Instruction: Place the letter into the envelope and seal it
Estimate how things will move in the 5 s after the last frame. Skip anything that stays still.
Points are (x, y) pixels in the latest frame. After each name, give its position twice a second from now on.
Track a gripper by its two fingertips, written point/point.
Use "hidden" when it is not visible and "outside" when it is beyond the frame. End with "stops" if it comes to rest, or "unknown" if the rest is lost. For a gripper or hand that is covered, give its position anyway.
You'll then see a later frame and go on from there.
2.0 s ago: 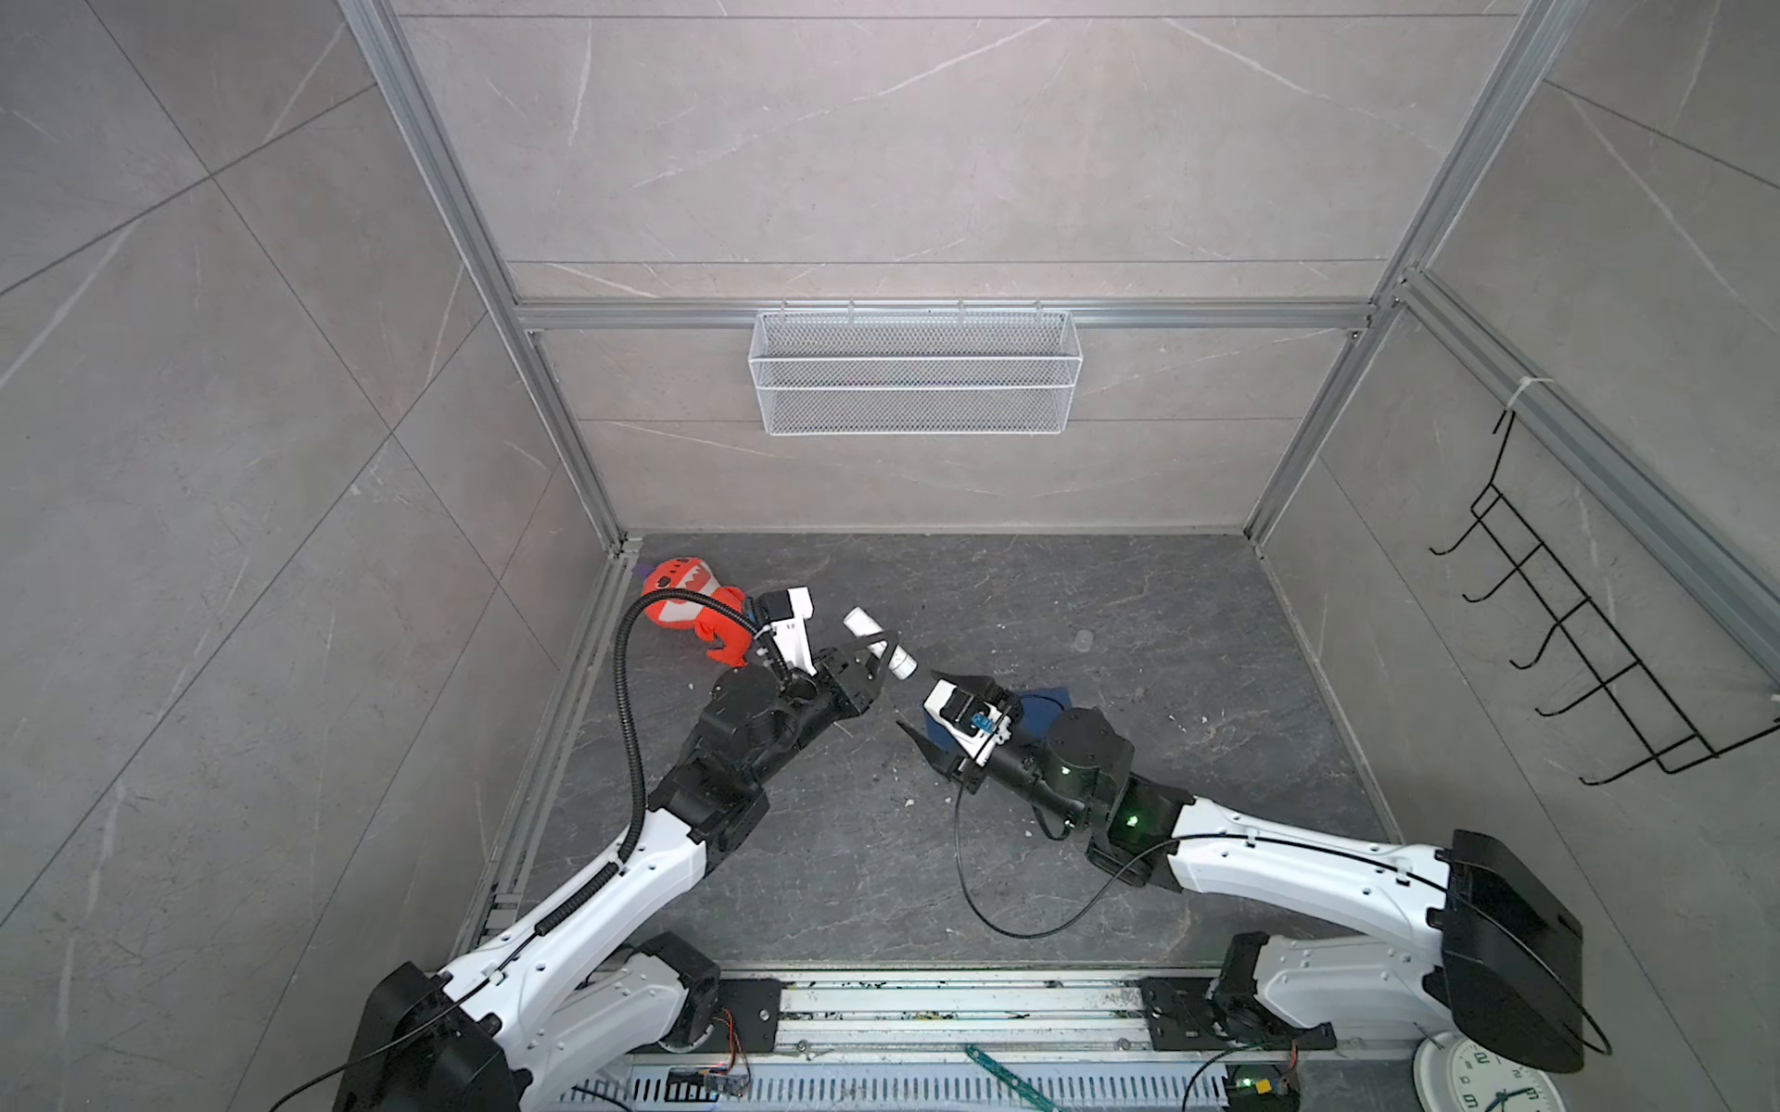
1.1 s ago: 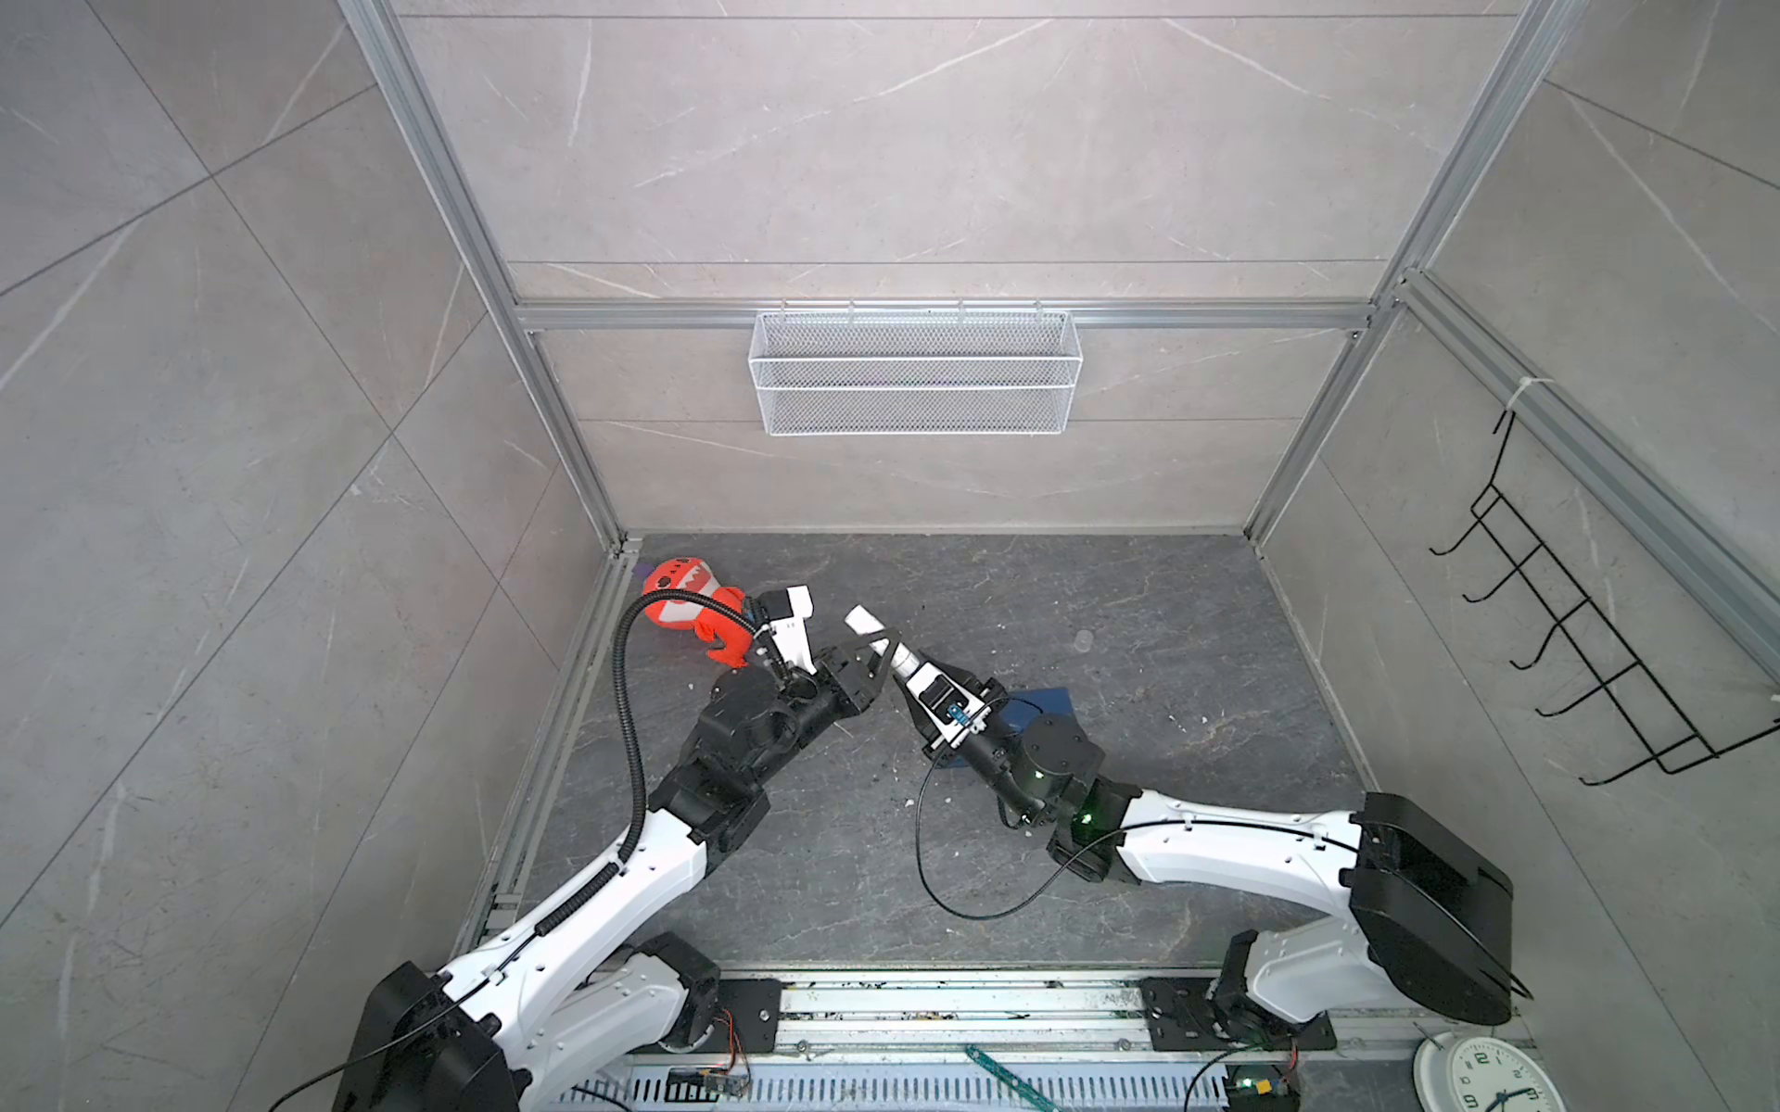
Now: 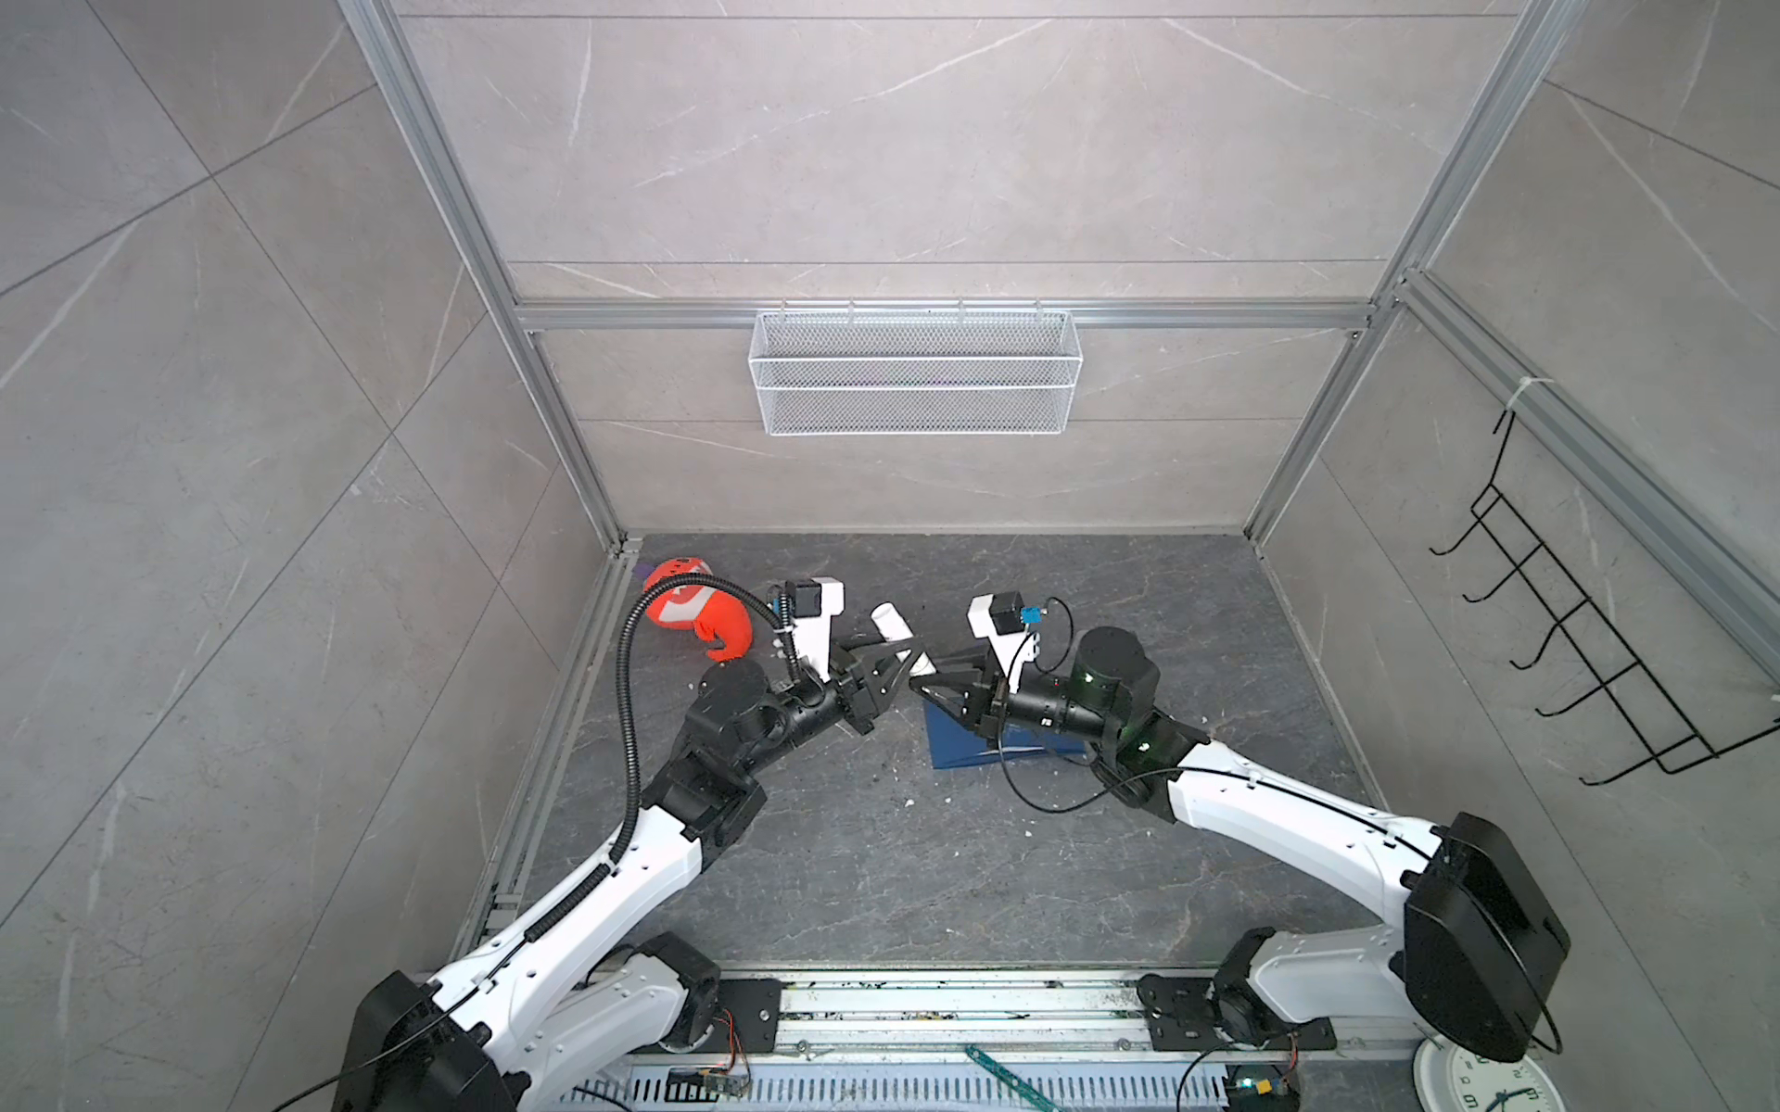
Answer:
robot's right gripper: (911, 679)/(916, 666) (906, 699)/(924, 659) (903, 694)/(936, 659) (908, 672)/(937, 647) (905, 660)/(919, 648) (914, 654)/(923, 643) (919, 646)/(920, 639) (913, 692)/(951, 641) (907, 678)/(941, 645) (910, 662)/(935, 640) (915, 656)/(927, 644)

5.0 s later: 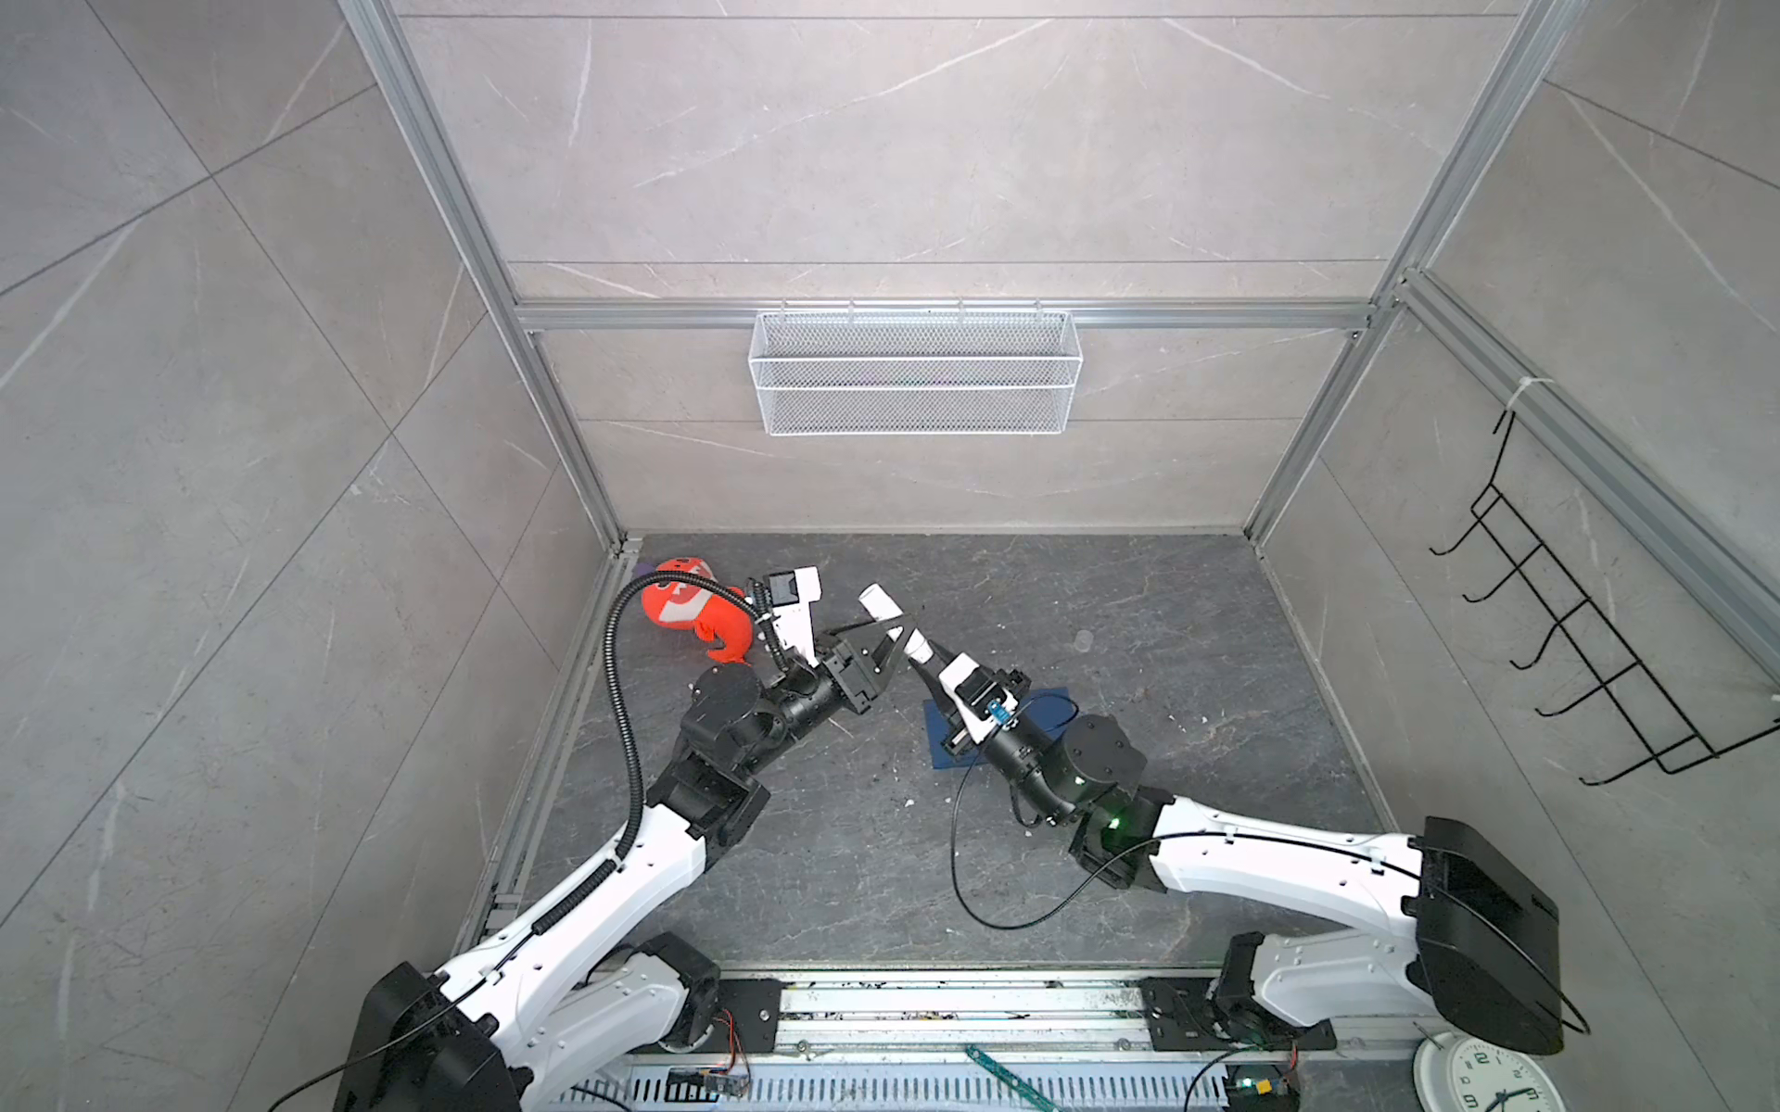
robot's right gripper: (913, 657)/(926, 645) (911, 651)/(914, 642) (902, 687)/(925, 643) (916, 700)/(956, 653) (905, 682)/(933, 655) (909, 661)/(924, 649) (926, 623)/(927, 622) (921, 680)/(953, 641) (902, 678)/(939, 647) (901, 657)/(928, 638) (904, 653)/(920, 641)

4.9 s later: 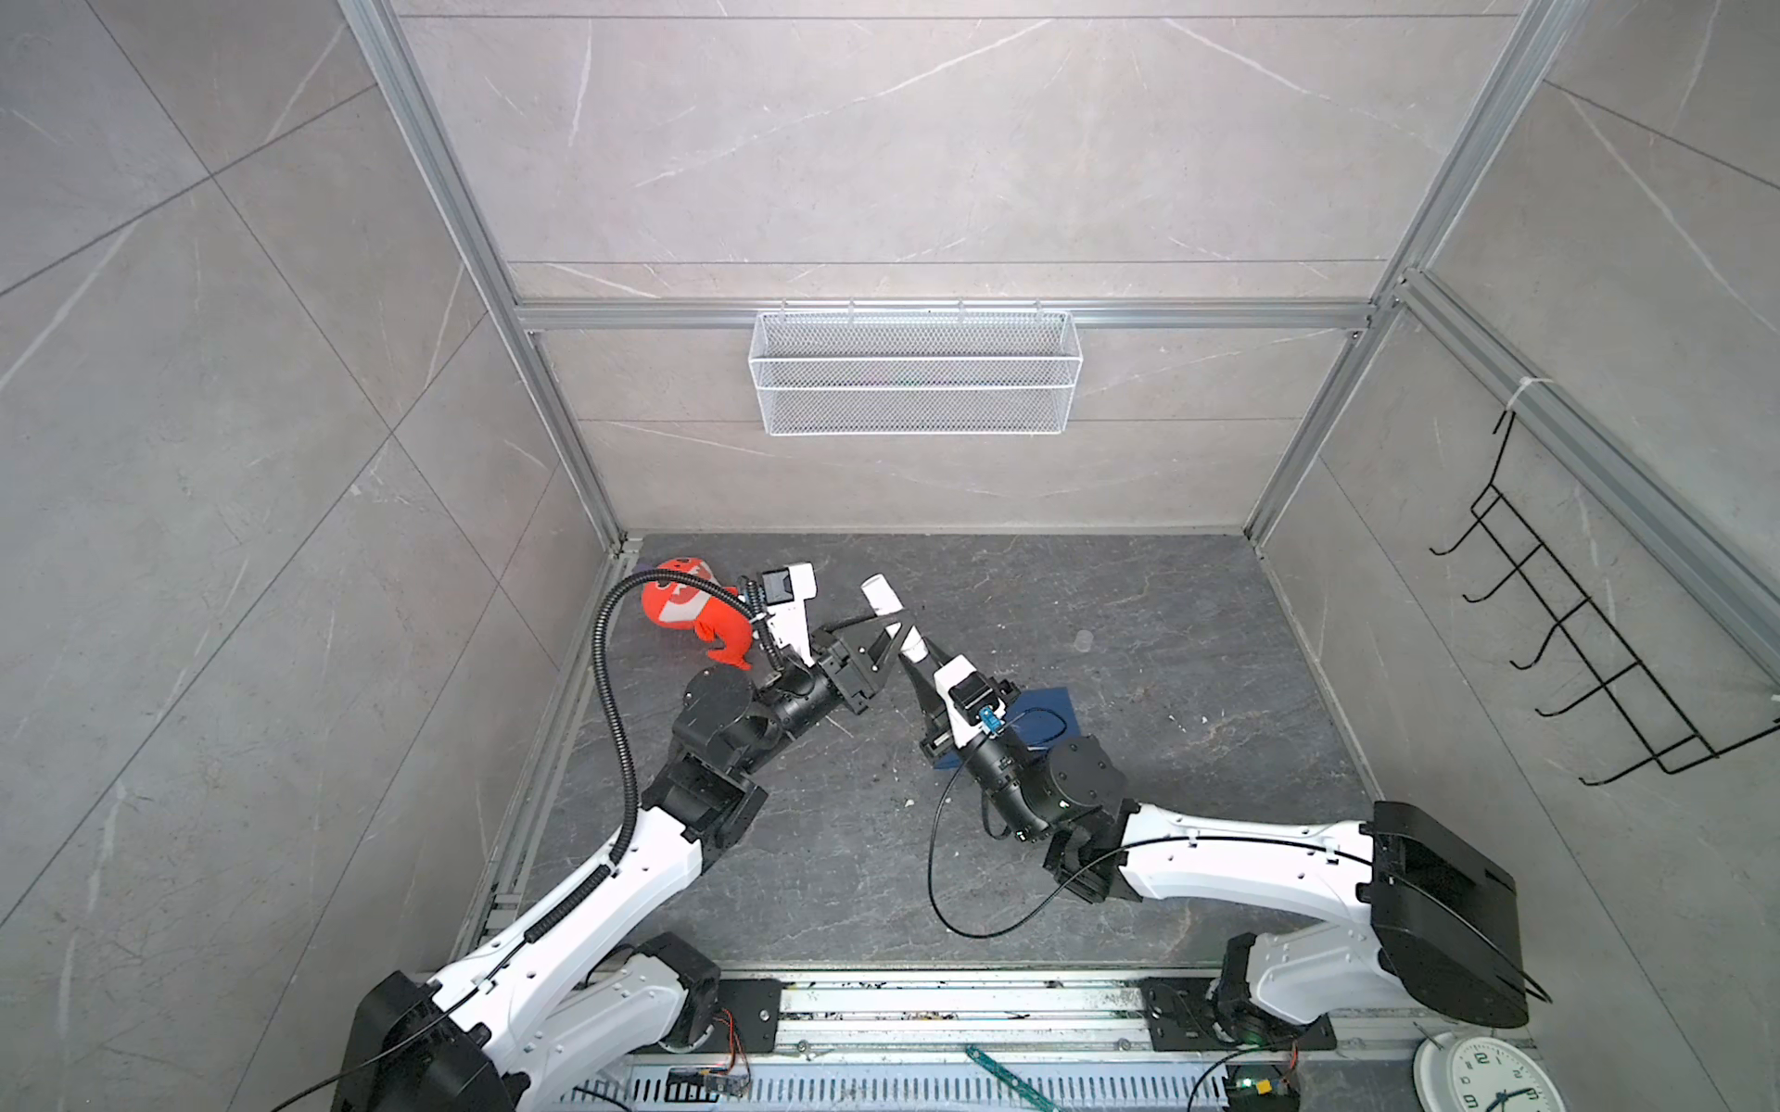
robot's right gripper: (904, 653)/(920, 641) (915, 647)/(922, 637) (920, 645)/(922, 637) (911, 689)/(961, 641) (907, 663)/(942, 637) (906, 652)/(929, 636) (914, 645)/(916, 644) (910, 668)/(950, 631) (901, 661)/(927, 637) stops

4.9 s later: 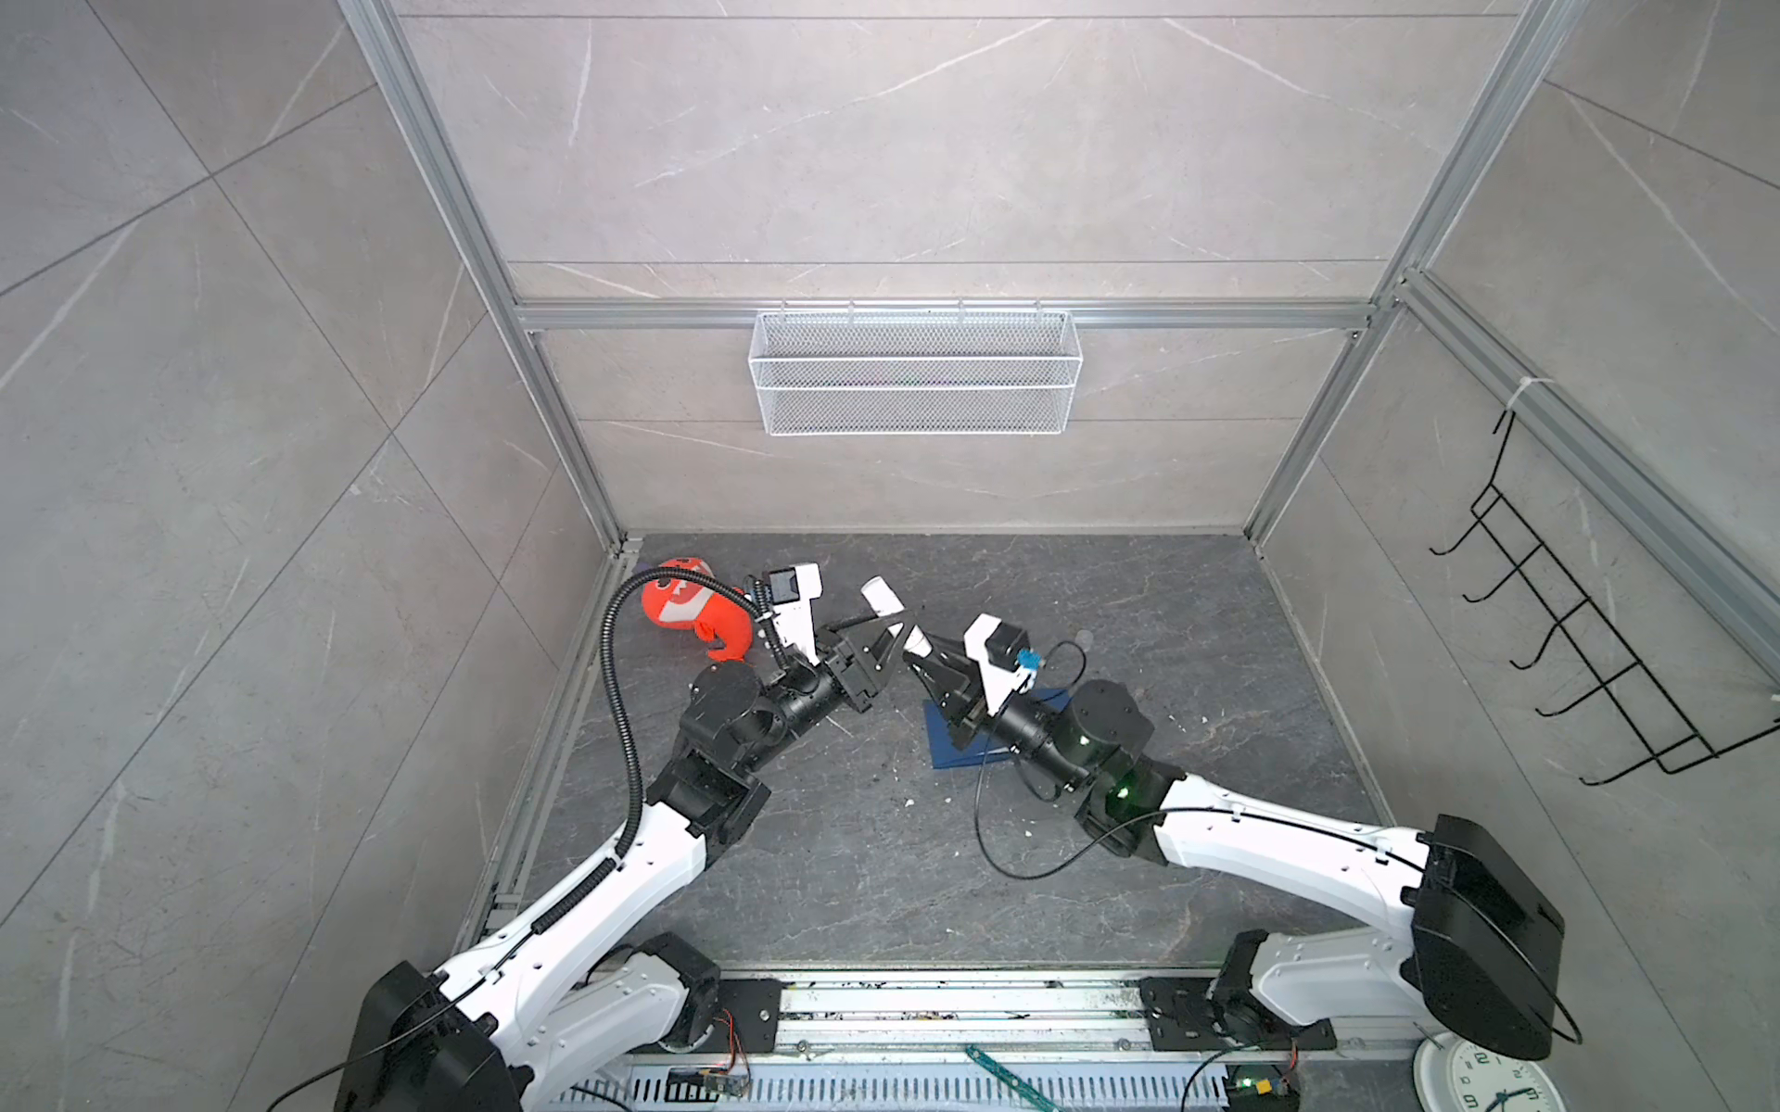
robot's right gripper: (908, 650)/(920, 637) (907, 647)/(908, 640) (889, 684)/(927, 633) (899, 664)/(933, 639) (901, 652)/(926, 635) (900, 645)/(922, 631) (902, 643)/(917, 631) (917, 646)/(919, 638) (914, 669)/(940, 626) (896, 682)/(936, 646) (906, 655)/(938, 633)

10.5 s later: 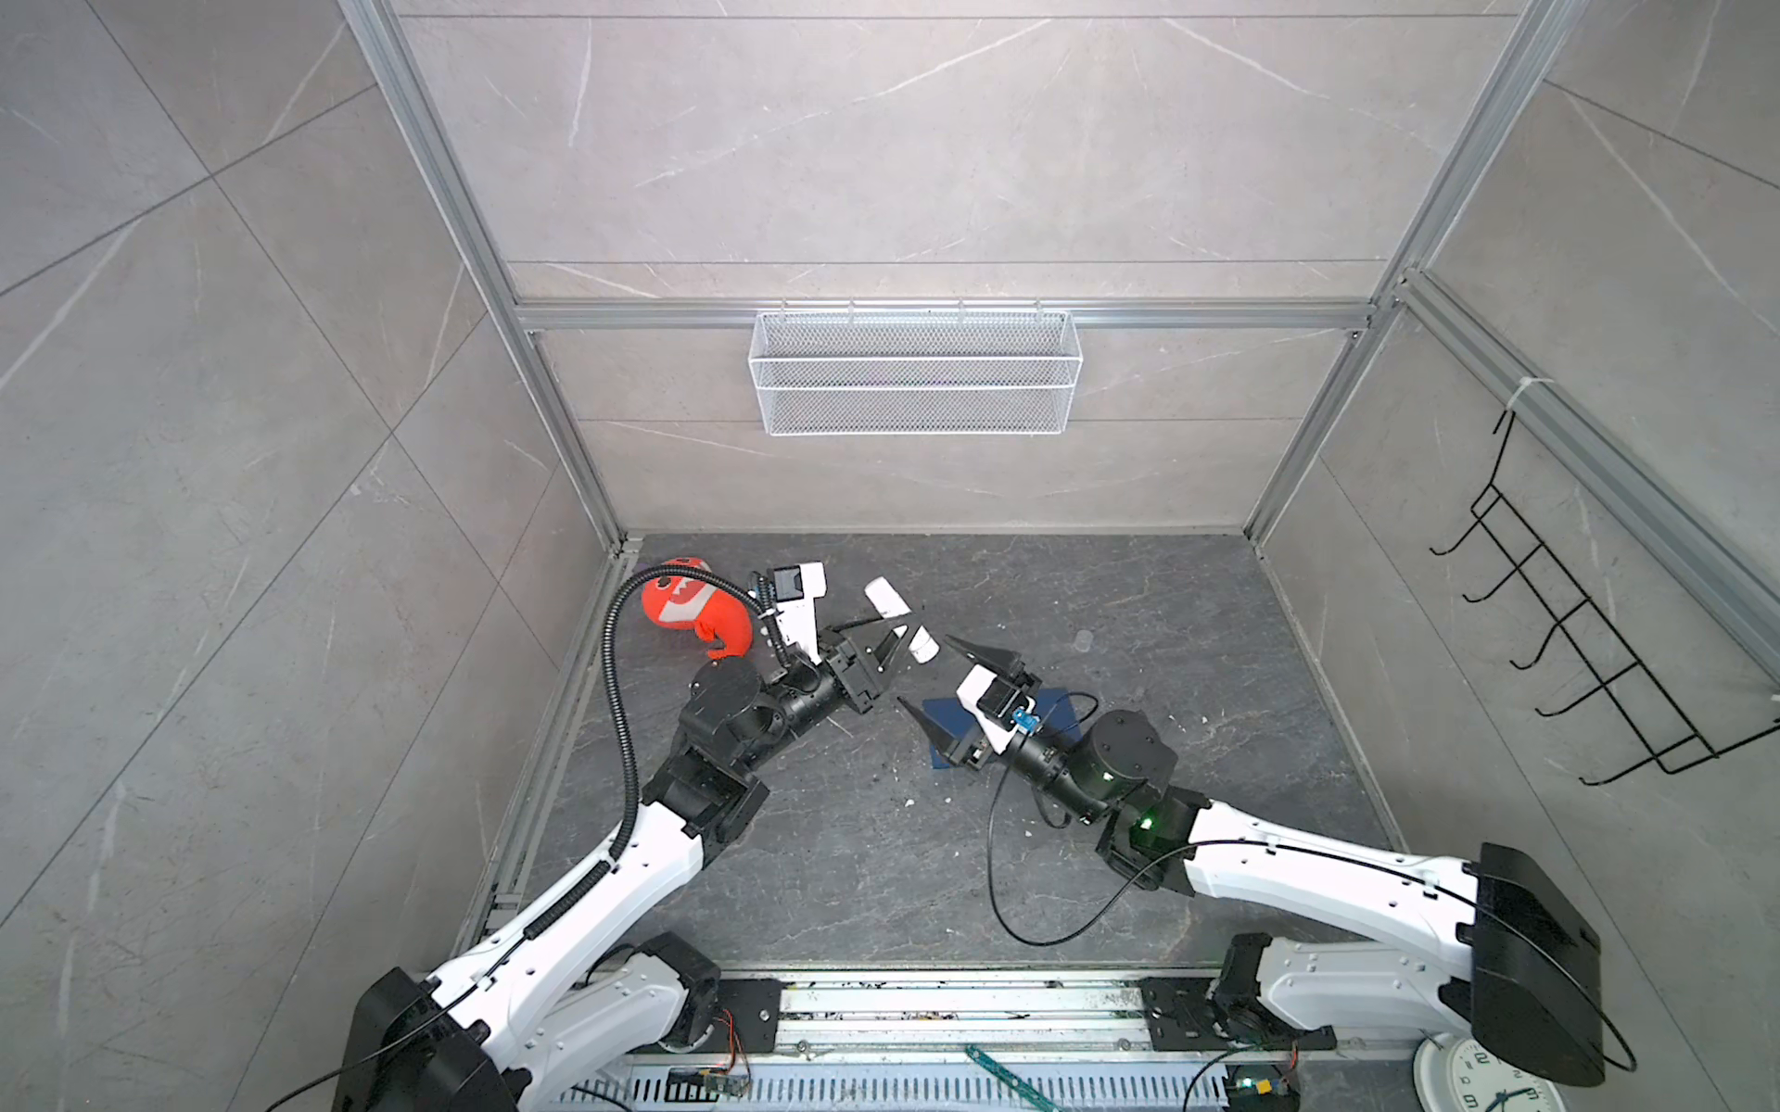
white glue stick: (901, 620) (901, 617) (901, 617) (900, 618) (899, 619) (901, 619) (906, 618) (940, 622) (986, 629) (1051, 682) hidden
robot's left gripper: (903, 615)/(910, 617) (903, 615)/(910, 617) (903, 614)/(911, 616) (902, 612)/(909, 615) (899, 617)/(905, 614) (903, 617)/(907, 612) (913, 619)/(917, 613) (912, 617)/(917, 611) (900, 636)/(933, 628) (906, 685)/(964, 684) (944, 713)/(1003, 727)
robot's right gripper: (900, 695)/(944, 638) (909, 658)/(941, 631) (914, 651)/(930, 638) (910, 650)/(922, 637) (913, 683)/(955, 639) (918, 654)/(952, 627) (903, 639)/(931, 617) (902, 629)/(919, 616) (967, 641)/(984, 628) (1059, 691)/(1076, 683) (1067, 713)/(1085, 708)

